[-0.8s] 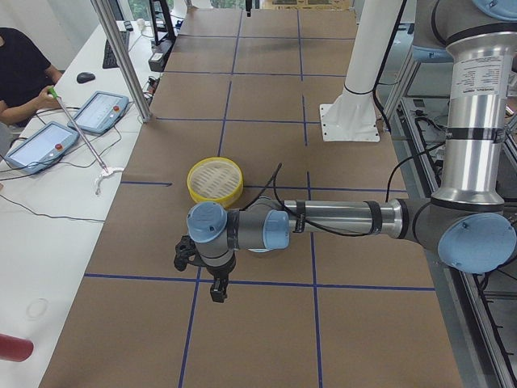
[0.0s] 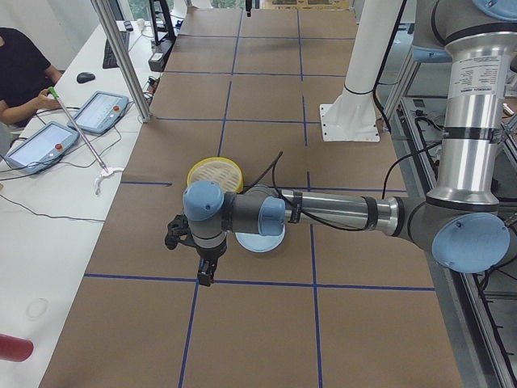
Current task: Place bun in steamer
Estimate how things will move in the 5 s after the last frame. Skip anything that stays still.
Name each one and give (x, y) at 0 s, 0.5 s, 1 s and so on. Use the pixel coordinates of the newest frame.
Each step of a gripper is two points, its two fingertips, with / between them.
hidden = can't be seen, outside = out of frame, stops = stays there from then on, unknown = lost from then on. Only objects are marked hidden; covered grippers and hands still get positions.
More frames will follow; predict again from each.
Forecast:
robot's left gripper: (211, 281)/(221, 253) (213, 242)/(221, 217) (240, 228)/(244, 205) (260, 235)/(262, 213) (258, 234)/(259, 213) (257, 235)/(259, 215) (262, 236)/(264, 216) (263, 238)/(264, 219) (263, 237)/(264, 223) (263, 234)/(264, 225) (262, 231)/(263, 225)

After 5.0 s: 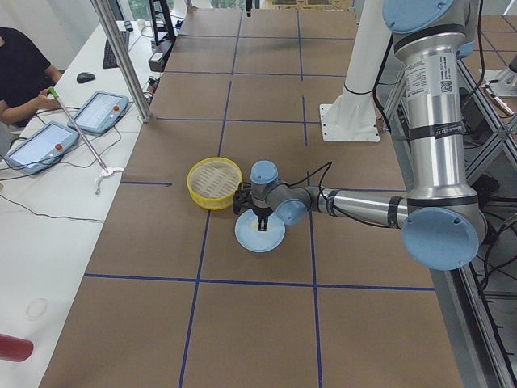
pale cream bun: (260, 226) (261, 218) (238, 193) (214, 167) (217, 170) (220, 173) (220, 177) stops
robot's left gripper: (262, 231)/(263, 225) (263, 224)/(264, 220) (242, 208)/(242, 205) (215, 171)/(215, 168) (218, 170)/(219, 167) (222, 179)/(223, 176) (221, 184)/(223, 174) (216, 174)/(221, 158) (193, 178)/(201, 160) (196, 239)/(206, 215) (219, 286)/(228, 257)

